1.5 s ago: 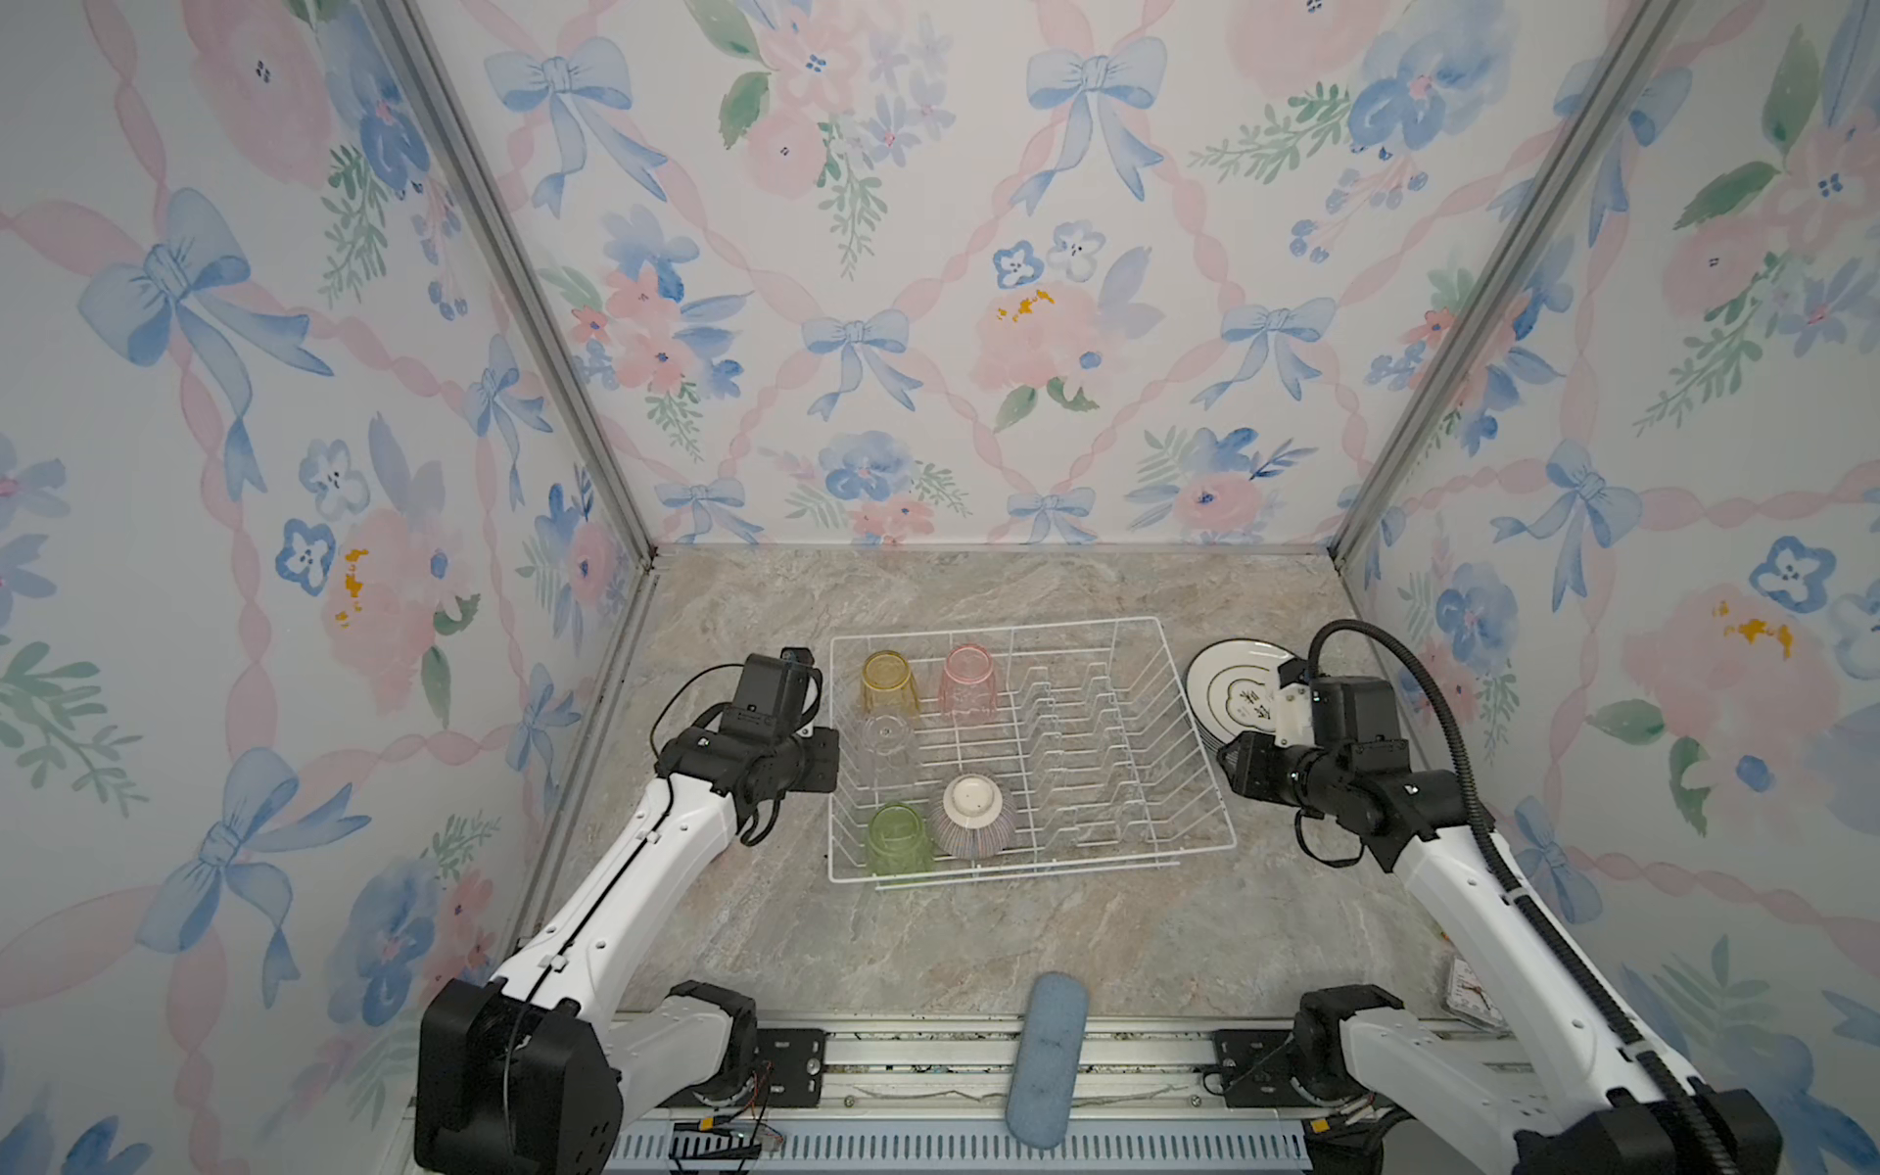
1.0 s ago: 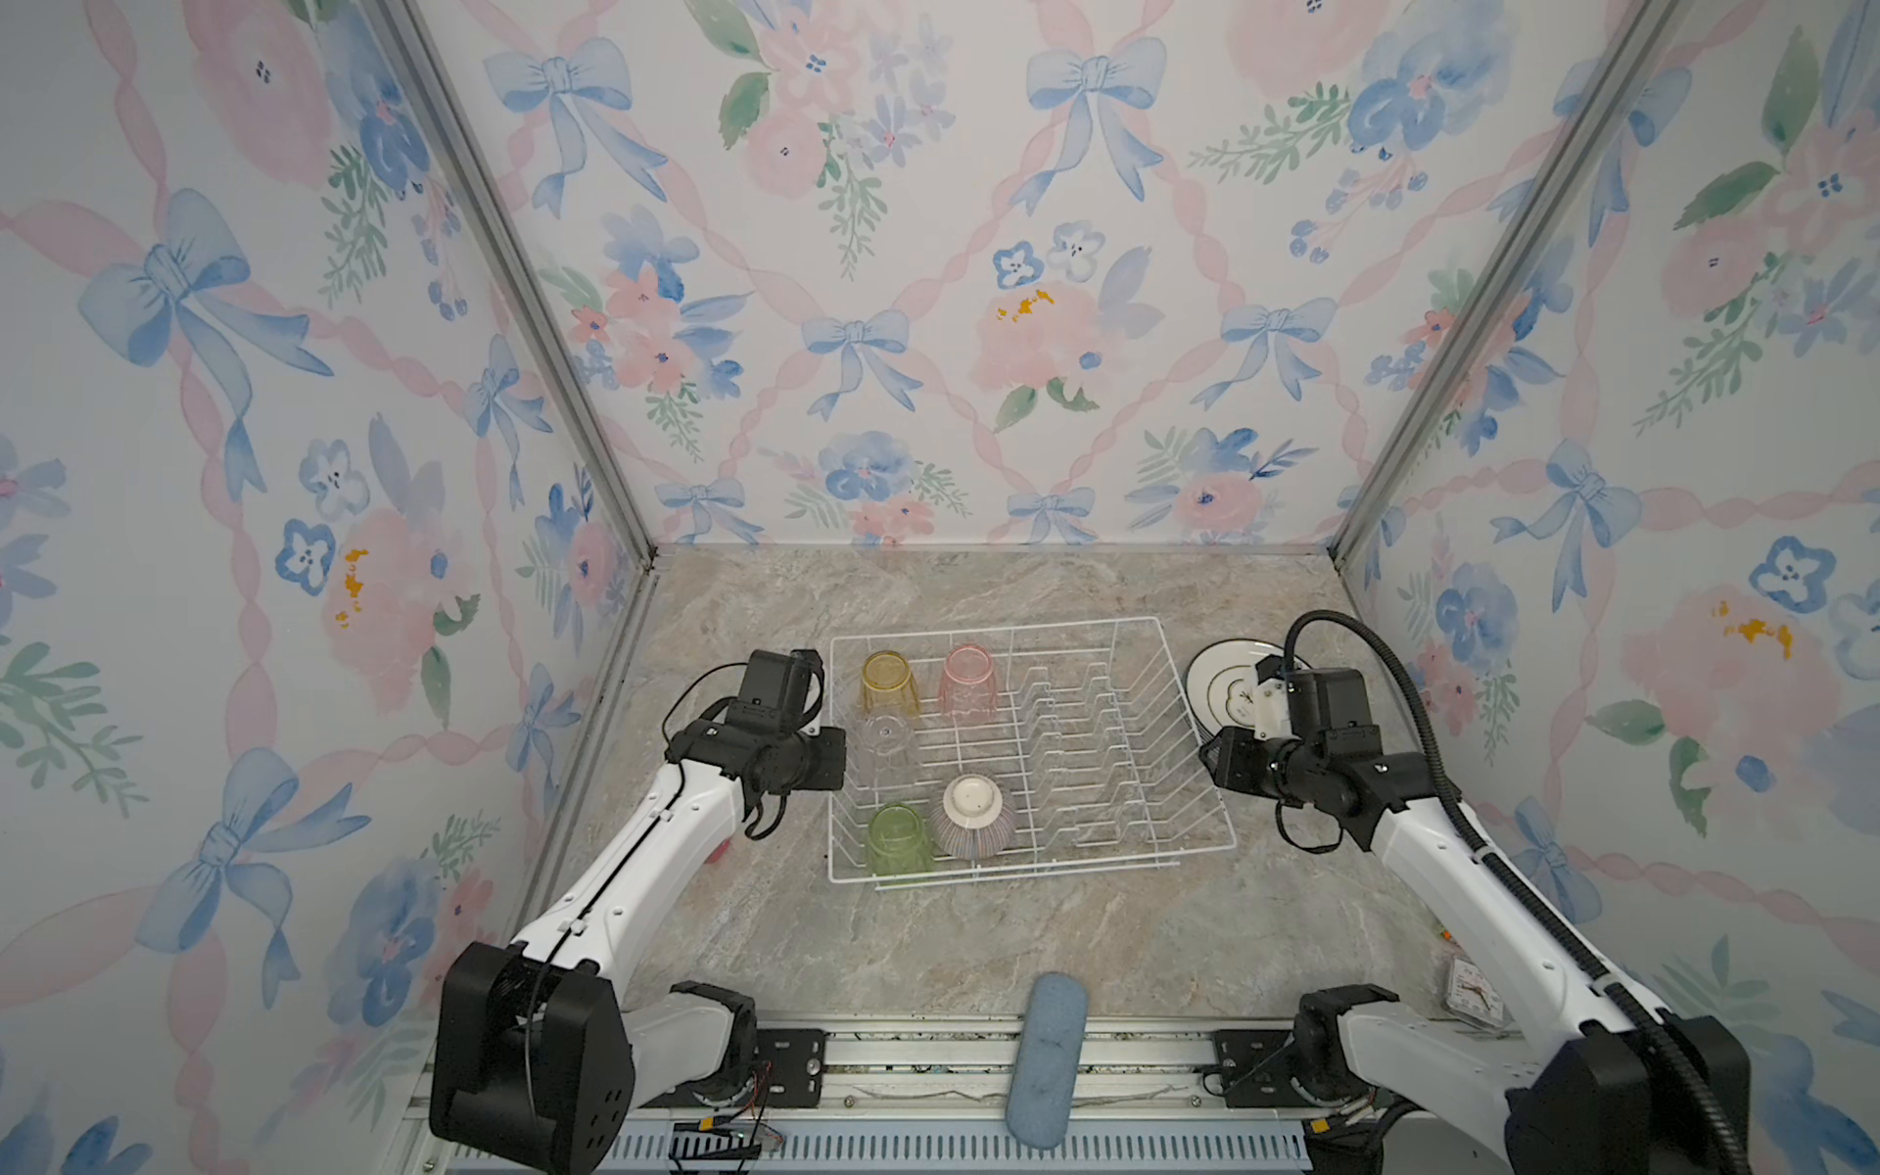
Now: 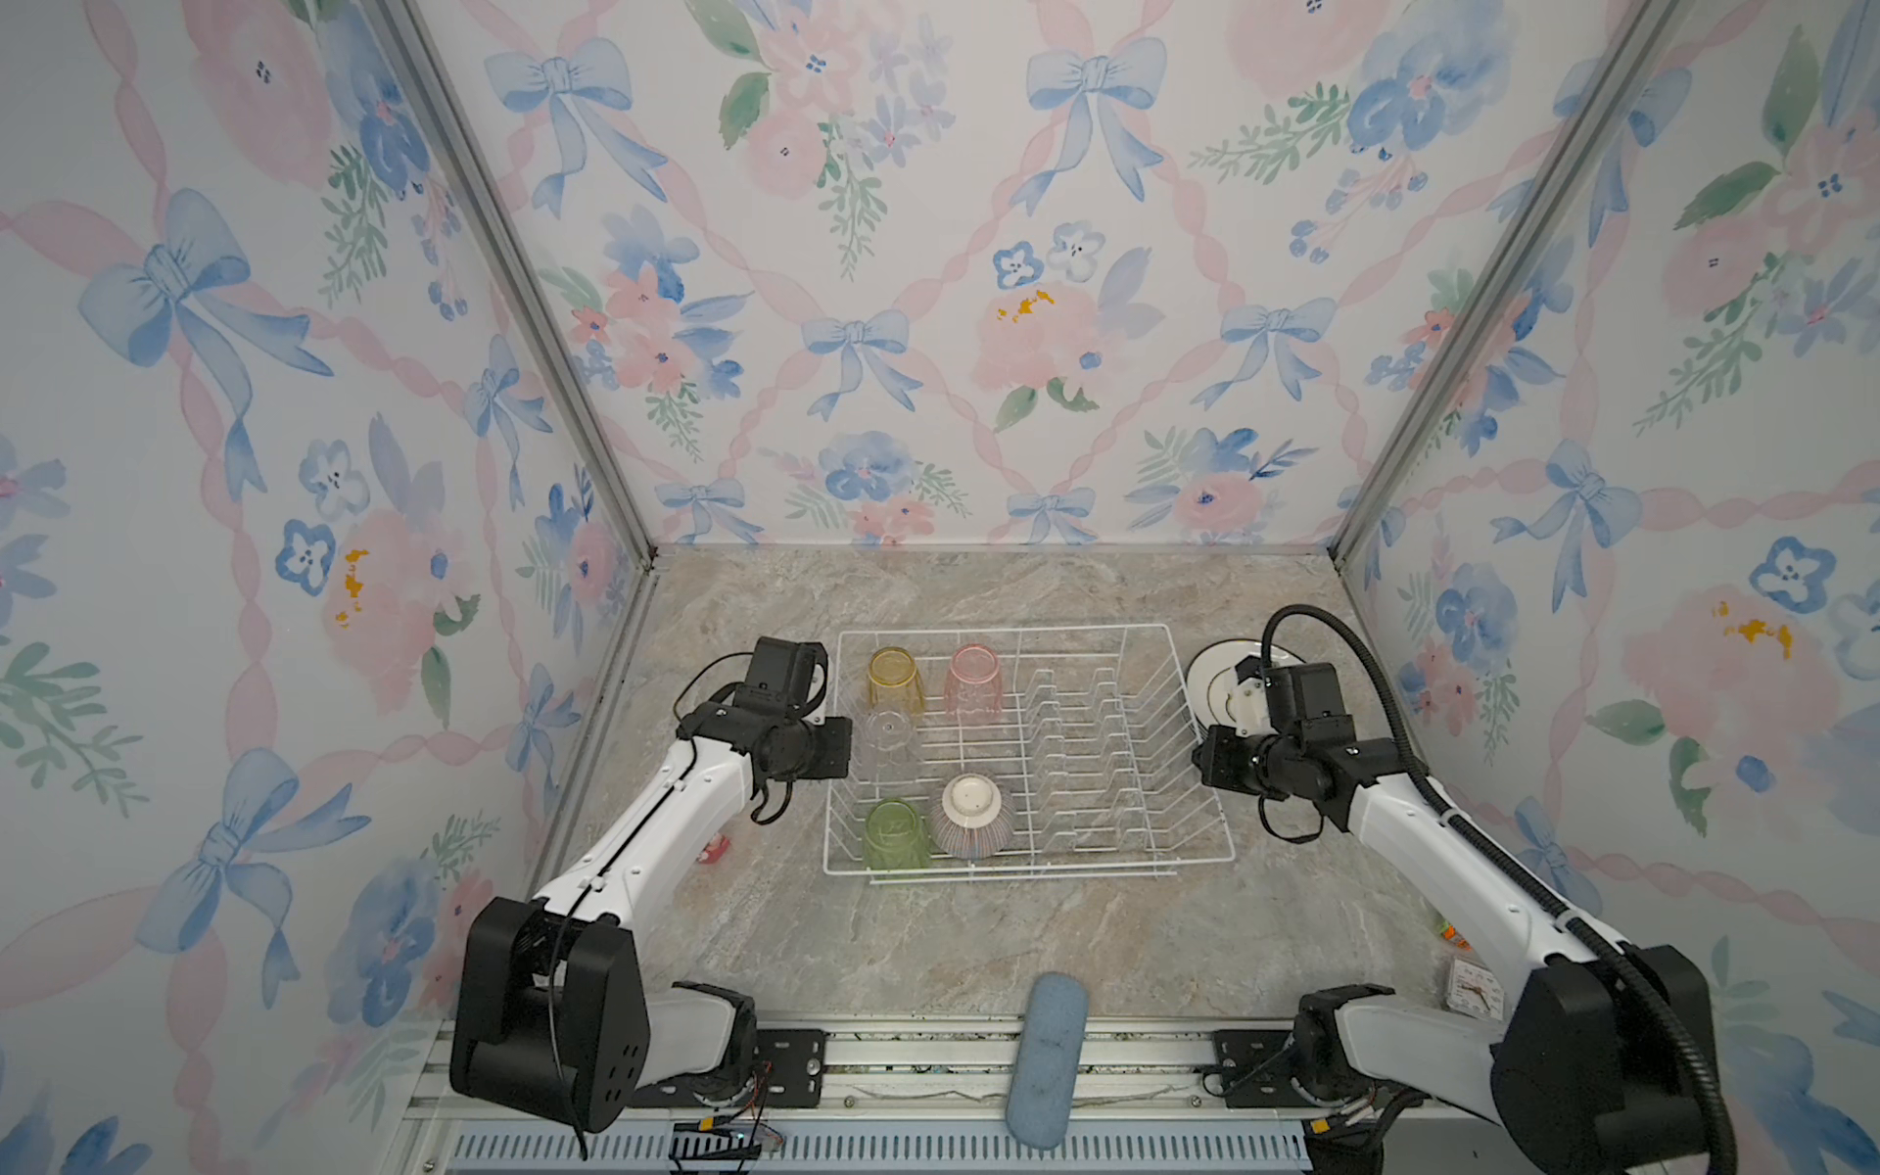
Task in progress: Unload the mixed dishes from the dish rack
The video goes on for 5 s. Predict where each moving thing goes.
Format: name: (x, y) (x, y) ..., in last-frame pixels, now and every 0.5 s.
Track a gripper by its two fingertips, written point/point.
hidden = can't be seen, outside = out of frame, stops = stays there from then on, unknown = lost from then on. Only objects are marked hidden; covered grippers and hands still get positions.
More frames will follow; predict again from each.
robot's left gripper: (835, 753)/(837, 753) (831, 744)/(833, 744) (825, 740)/(837, 740) (801, 719)/(837, 721) (850, 712)/(887, 724) (940, 752)/(972, 770) (944, 764)/(984, 787) (945, 766)/(986, 788) (942, 771)/(982, 793) (949, 770)/(977, 784) (944, 767)/(970, 780)
robot's right gripper: (1193, 757)/(1201, 758) (1186, 748)/(1189, 749) (1181, 736)/(1184, 737) (1176, 726)/(1215, 732) (1199, 706)/(1245, 712) (1158, 727)/(1204, 726) (1154, 738)/(1200, 737) (1153, 739)/(1199, 738) (1151, 735)/(1197, 735) (1148, 736)/(1194, 736) (1082, 764)/(1120, 758)

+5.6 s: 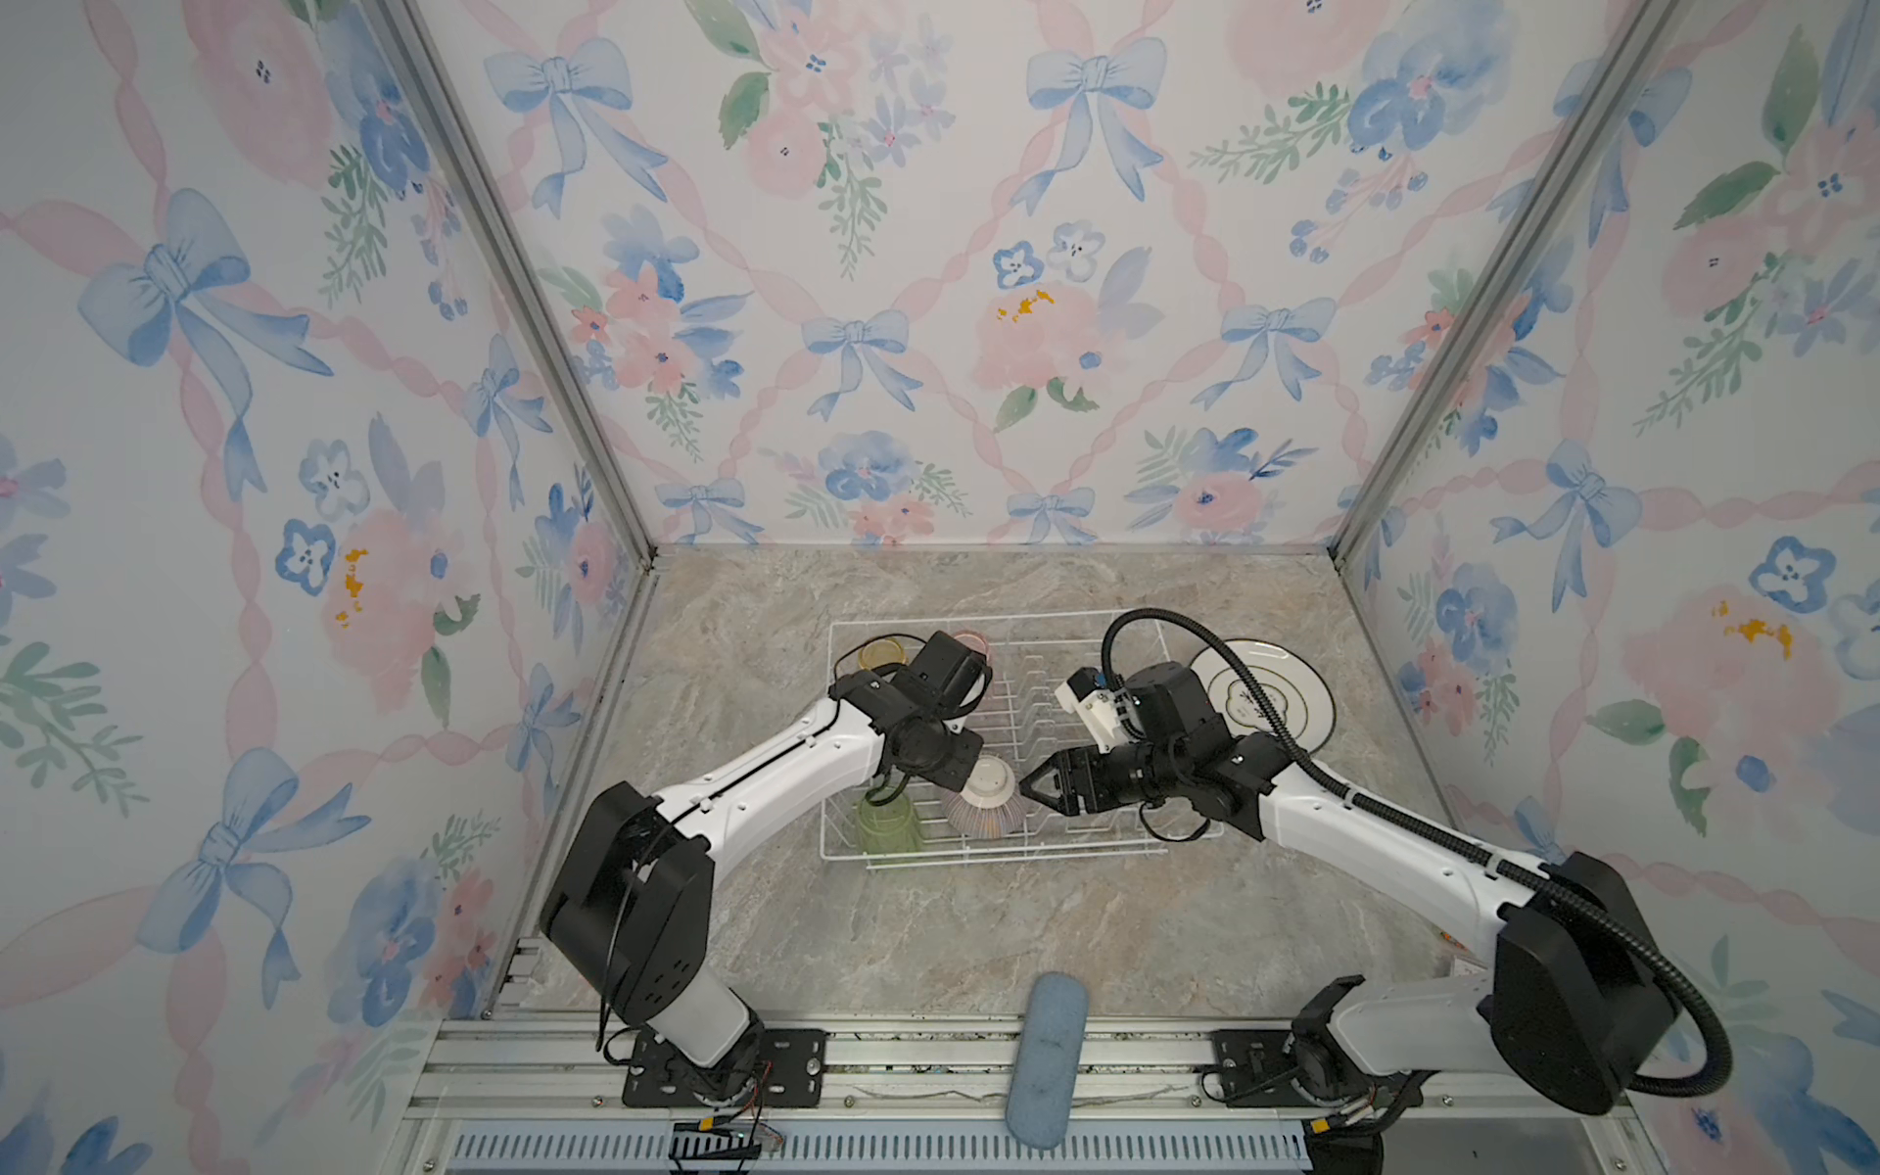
striped pale pink bowl: (984, 796) (982, 800) (981, 802) (981, 802) (981, 798) (978, 787) (963, 764) stops
robot's left gripper: (946, 758)/(959, 764) (956, 757)/(994, 784) (965, 767)/(1004, 799) (969, 768)/(1005, 798) (970, 771)/(994, 789) (964, 765)/(987, 782) (959, 751)/(975, 761) (942, 724)/(974, 741) (856, 715)/(898, 724) (865, 750)/(912, 763) (868, 793)/(924, 810)
robot's right gripper: (1021, 790)/(1053, 783) (1026, 790)/(1061, 783) (1070, 758)/(1106, 753) (1078, 758)/(1115, 754) (1078, 760)/(1115, 756) (1053, 770)/(1088, 767) (1025, 781)/(1056, 780) (1007, 788)/(1044, 778) (958, 793)/(1000, 765) (951, 805)/(992, 773) (1052, 770)/(1098, 749)

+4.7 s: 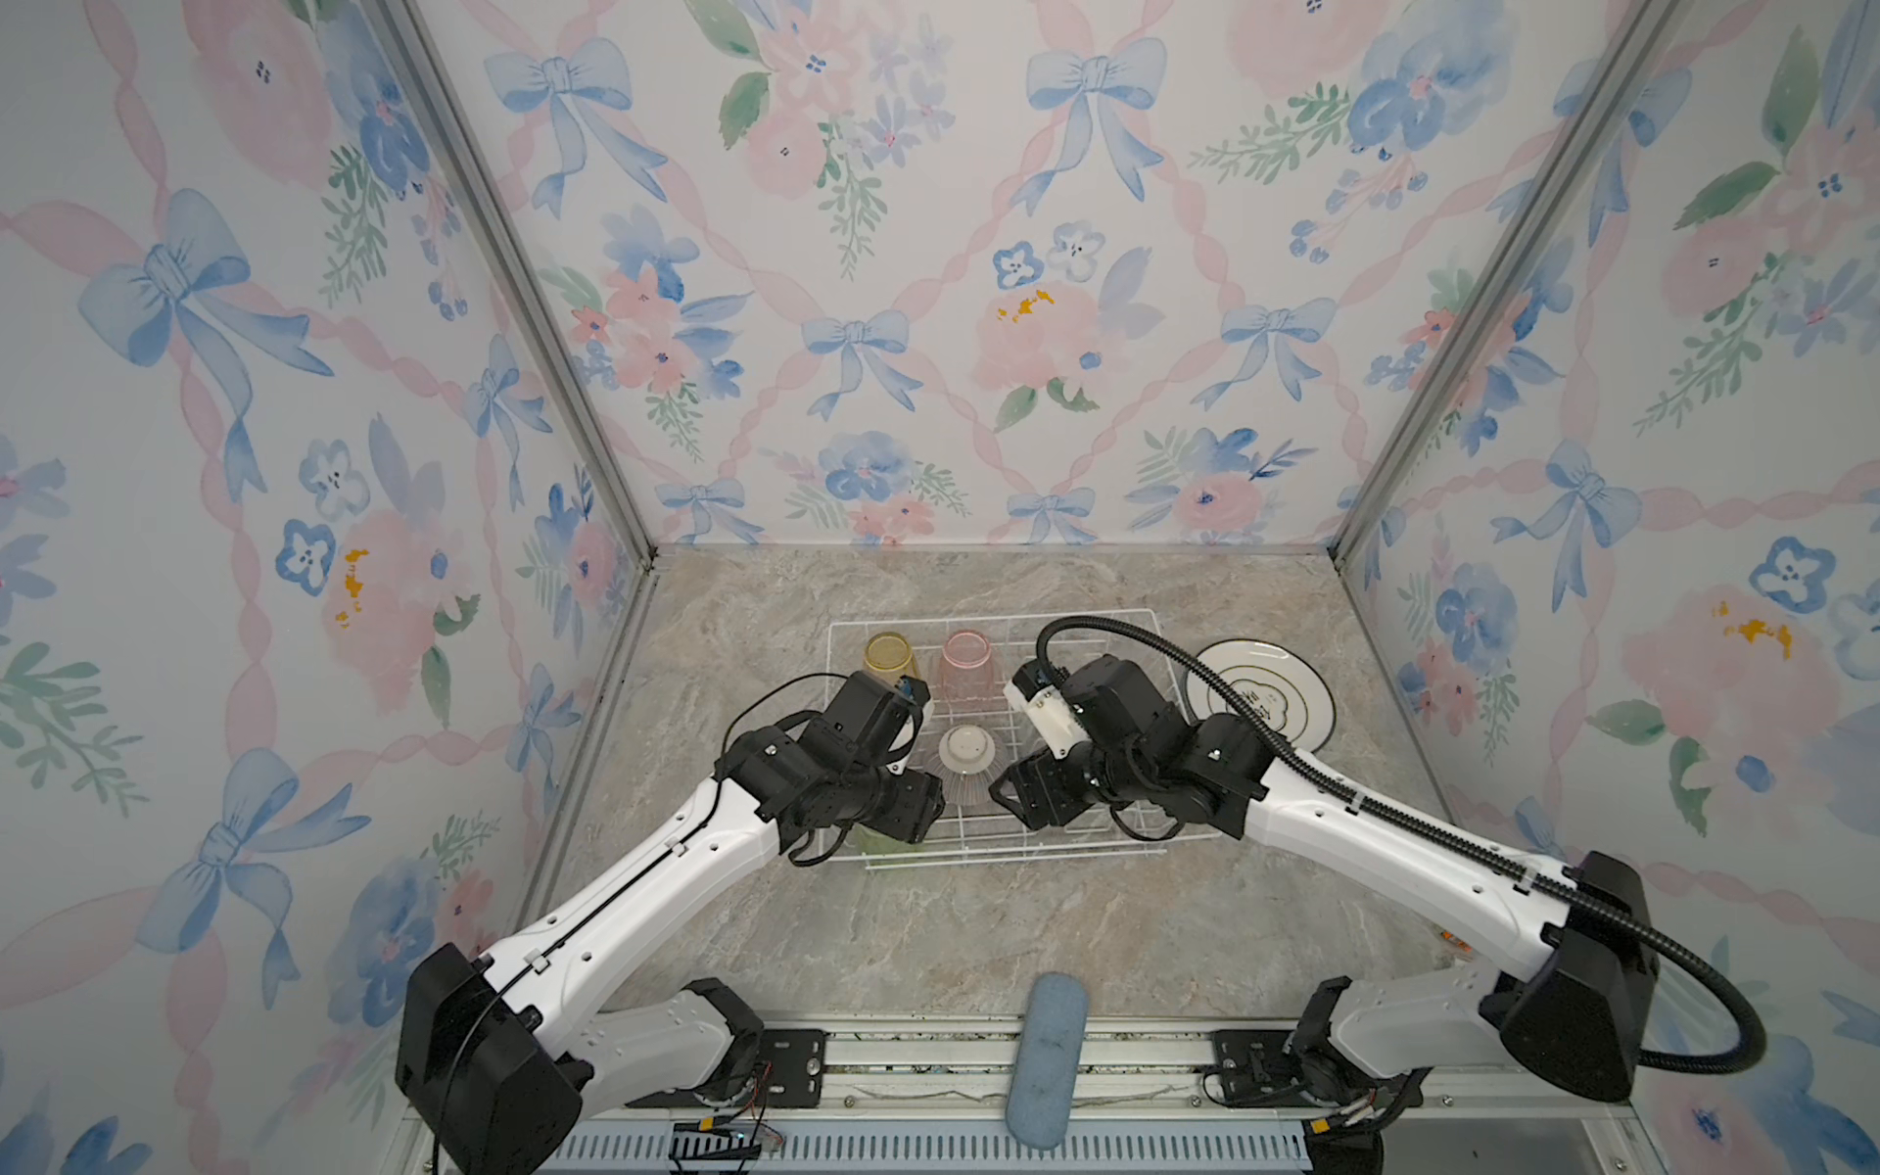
green cup: (884, 820) (884, 820) (884, 820) (884, 820) (884, 820) (892, 815) (914, 795) (962, 769) (1003, 745) (1023, 740) (1043, 739)
robot's left gripper: (886, 788)/(937, 807) (863, 794)/(920, 809) (862, 801)/(918, 813) (859, 818)/(914, 830) (868, 818)/(908, 827) (870, 809)/(911, 818) (879, 780)/(919, 787) (920, 755)/(957, 762) (968, 730)/(998, 741) (993, 728)/(1015, 738) (1006, 727)/(1025, 737)
robot's right gripper: (993, 791)/(1036, 765) (1068, 773)/(1114, 754) (1079, 777)/(1125, 760) (1085, 777)/(1130, 761) (1086, 780)/(1131, 764) (1077, 785)/(1119, 771) (1061, 790)/(1087, 783) (1046, 792)/(1052, 791) (1044, 782)/(1045, 781) (1052, 769)/(1050, 765) (1049, 744)/(1046, 743)

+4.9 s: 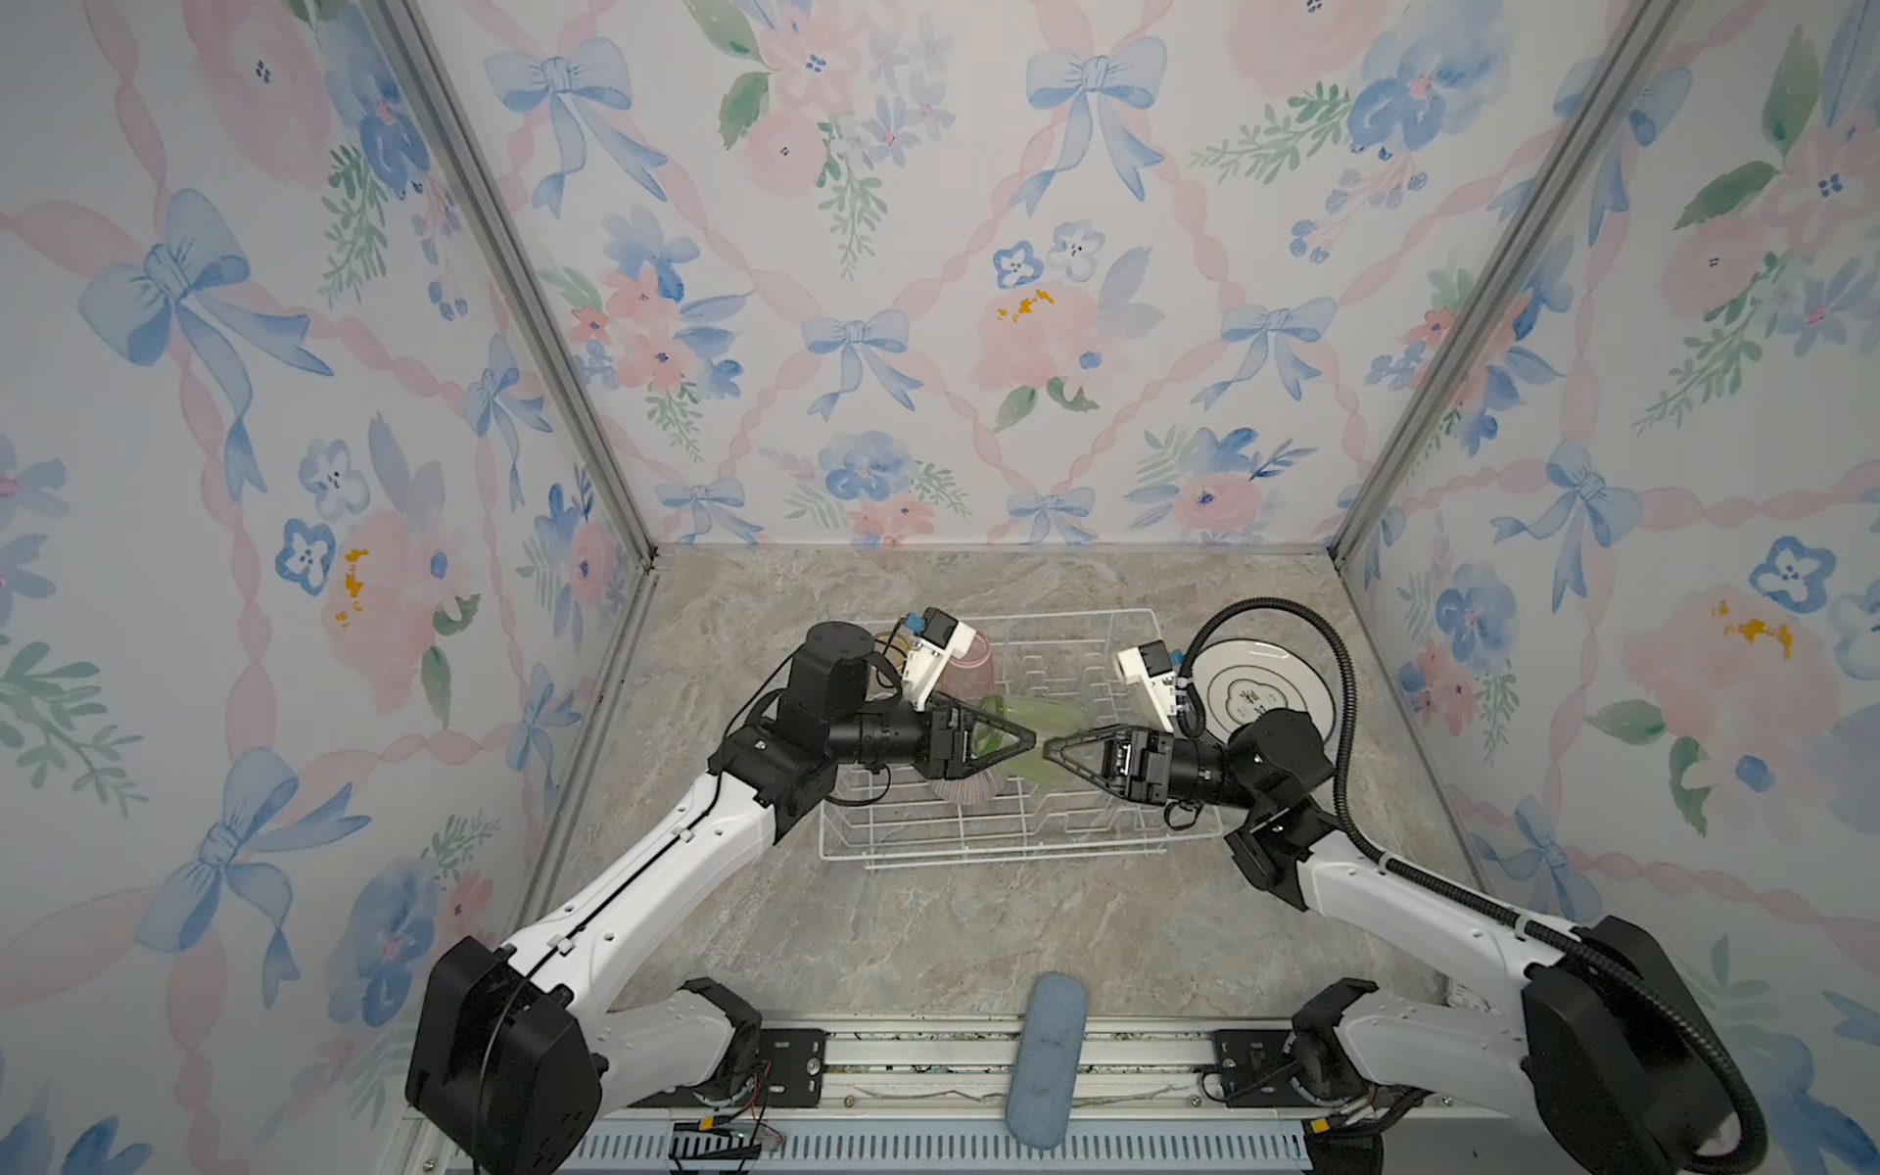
green cup: (1037, 740) (1068, 733) (1172, 723) (1245, 875) hidden (1210, 931) stops
robot's left gripper: (1004, 728)/(1023, 738) (1011, 727)/(1030, 739) (966, 711)/(1005, 719) (883, 731)/(937, 743) (855, 734)/(912, 745) (852, 739)/(909, 749) (849, 736)/(909, 748) (851, 725)/(915, 739) (850, 702)/(911, 712) (862, 713)/(917, 722) (869, 716)/(911, 722)
robot's right gripper: (1050, 748)/(1046, 747) (1054, 744)/(1053, 743) (1155, 736)/(1157, 735) (1228, 900)/(1231, 898) (1195, 947)/(1198, 945) (1173, 954)/(1176, 953) (1159, 953)/(1181, 945) (1146, 923)/(1201, 905) (1149, 899)/(1202, 878) stops

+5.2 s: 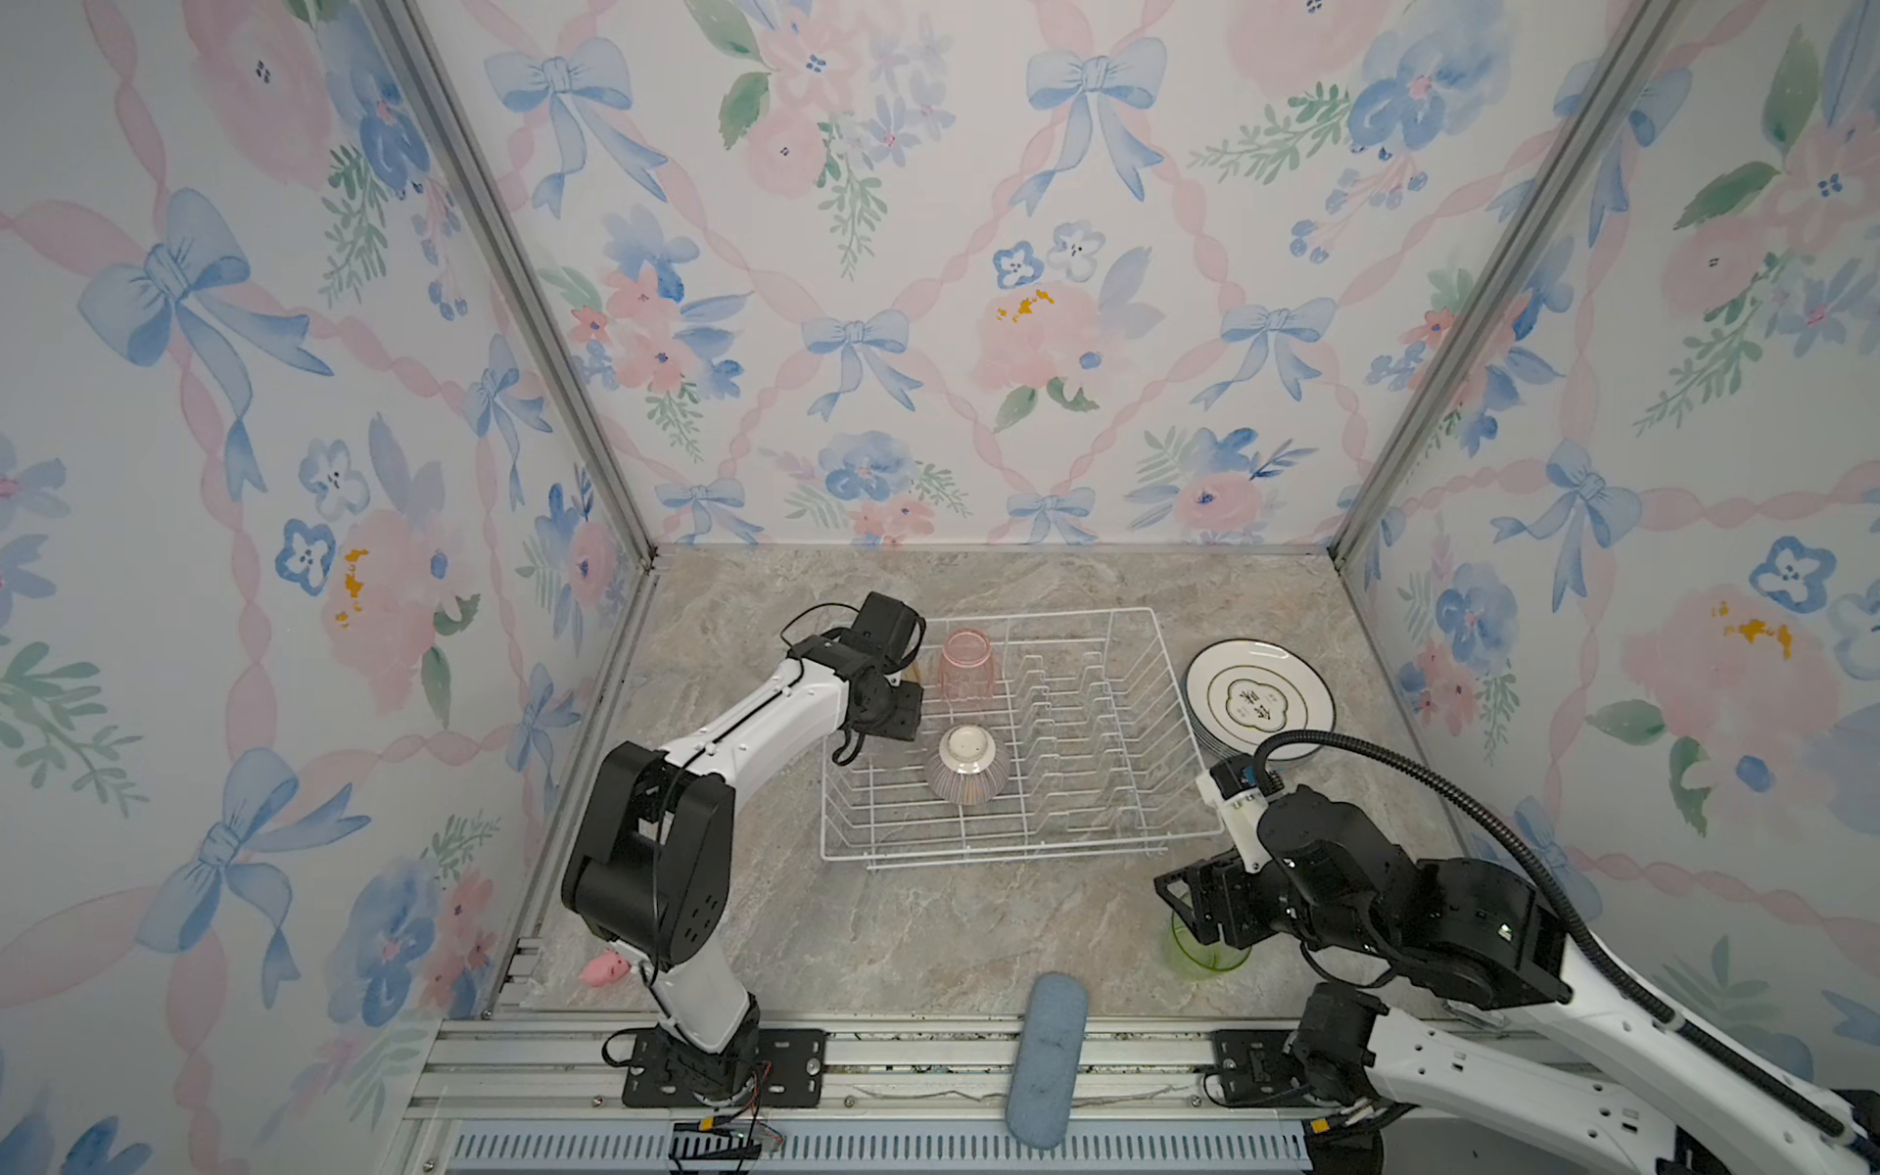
clear glass: (881, 731) (913, 719) (955, 712) (1004, 709) (1034, 703) (1043, 704) (1066, 720) hidden hidden hidden hidden
robot's left gripper: (869, 716)/(911, 722) (879, 698)/(921, 704) (929, 683)/(965, 690) (977, 688)/(999, 696) (1005, 693)/(1019, 702) (1016, 694)/(1027, 704) (990, 681)/(1008, 690) (880, 693)/(929, 696) (857, 696)/(910, 699) stops
robot's right gripper: (1156, 884)/(1211, 864) (1106, 817)/(1153, 803) (1058, 786)/(1078, 775) (1053, 750)/(1061, 742) (1037, 728)/(1040, 721) (1027, 724)/(1027, 721) (1044, 737)/(1046, 735) (1066, 892)/(1071, 886) (1085, 958)/(1090, 952) (1094, 971)/(1099, 964) (1097, 972)/(1102, 966)

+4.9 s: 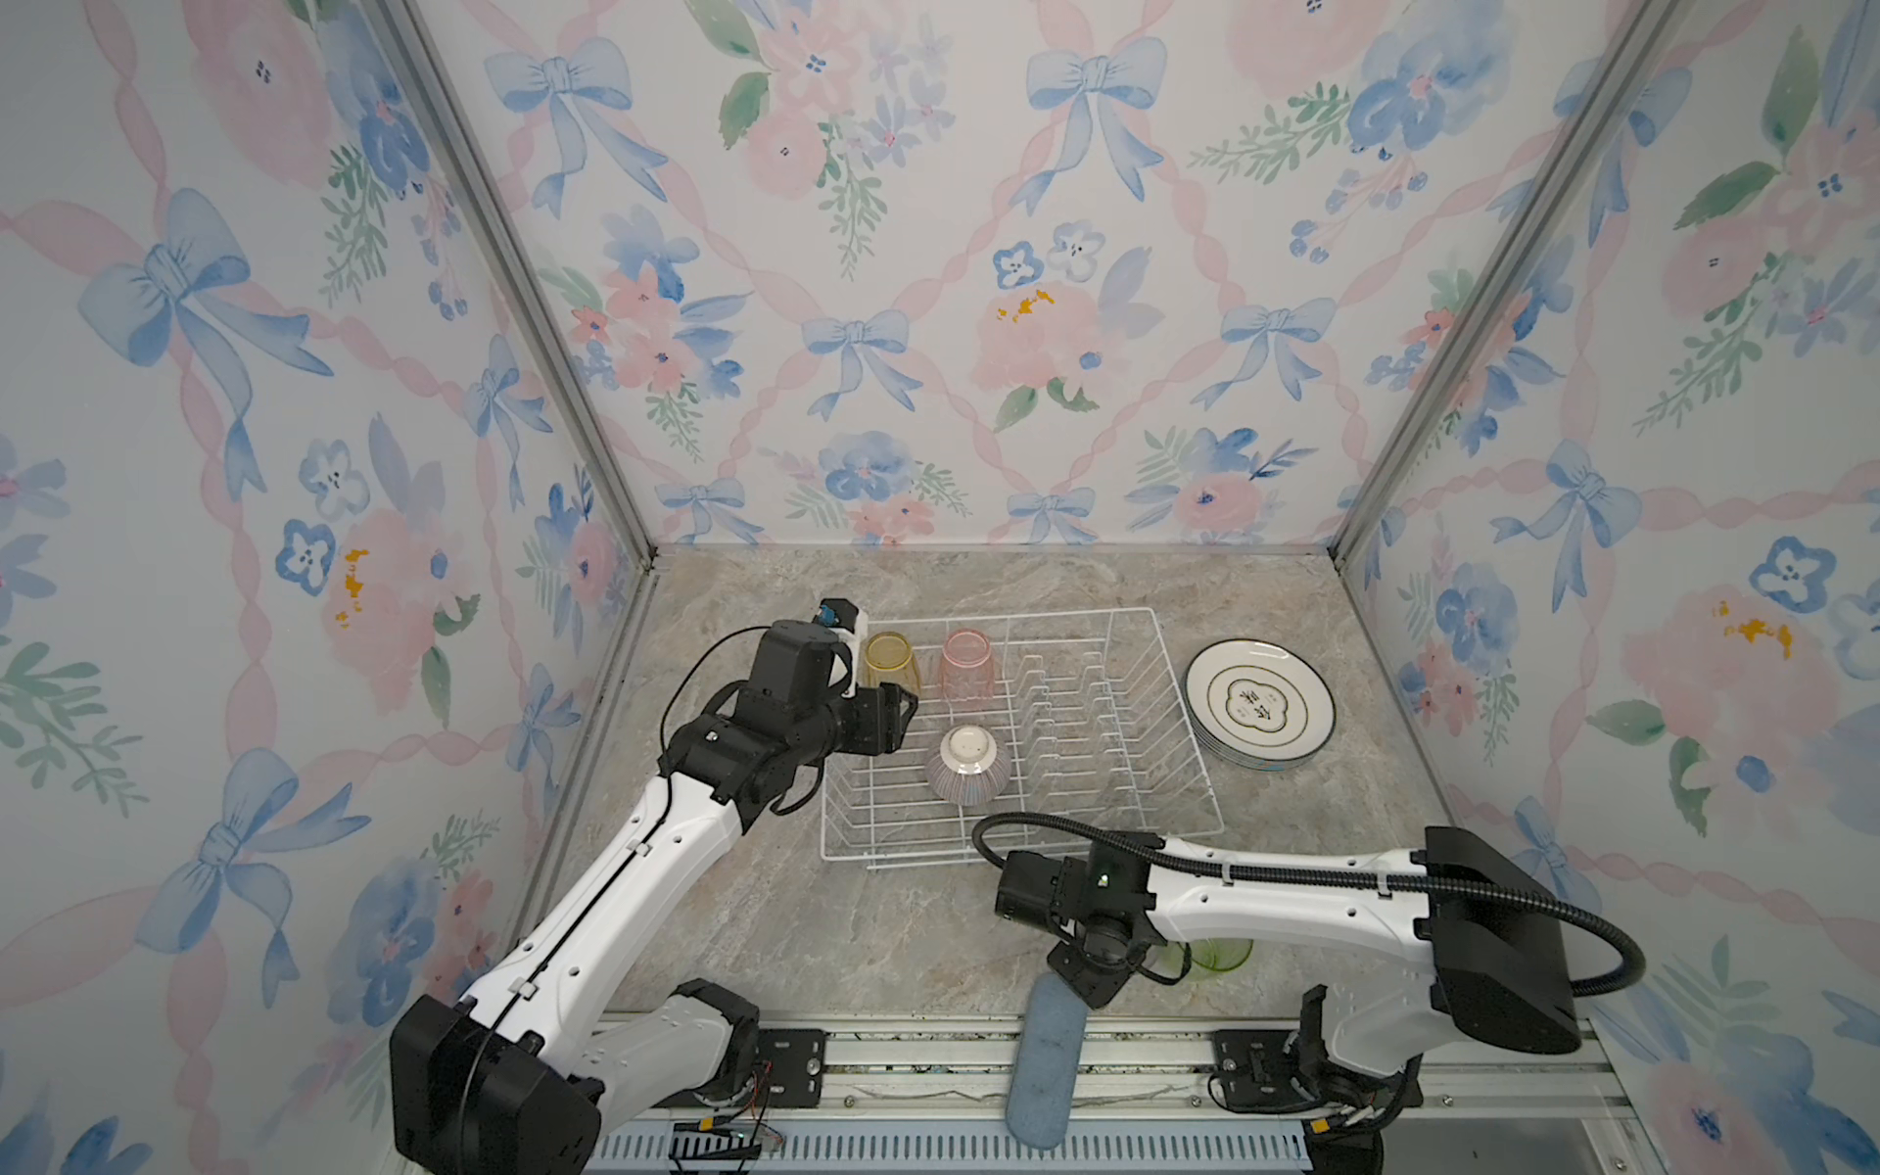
yellow cup: (890, 664) (890, 664) (890, 664) hidden (897, 676) (898, 676) (899, 676) (899, 676) (925, 673) (990, 679) (1005, 673)
robot's left gripper: (858, 700)/(911, 704) (858, 704)/(911, 708) (875, 724)/(930, 732) (867, 676)/(939, 680) (866, 661)/(931, 661) (864, 663)/(922, 663) (873, 663)/(914, 664) (873, 666)/(914, 668) (891, 654)/(934, 655) (946, 660)/(988, 665) (973, 666)/(1013, 672)
robot's right gripper: (1097, 972)/(1102, 966) (1093, 977)/(1108, 958) (1079, 968)/(1116, 925) (1105, 907)/(1152, 861) (1117, 869)/(1166, 827) (1111, 852)/(1160, 814) (1109, 850)/(1158, 814) (1097, 826)/(1143, 795) (1068, 796)/(1097, 781) (1056, 763)/(1067, 759) (1047, 741)/(1054, 741)

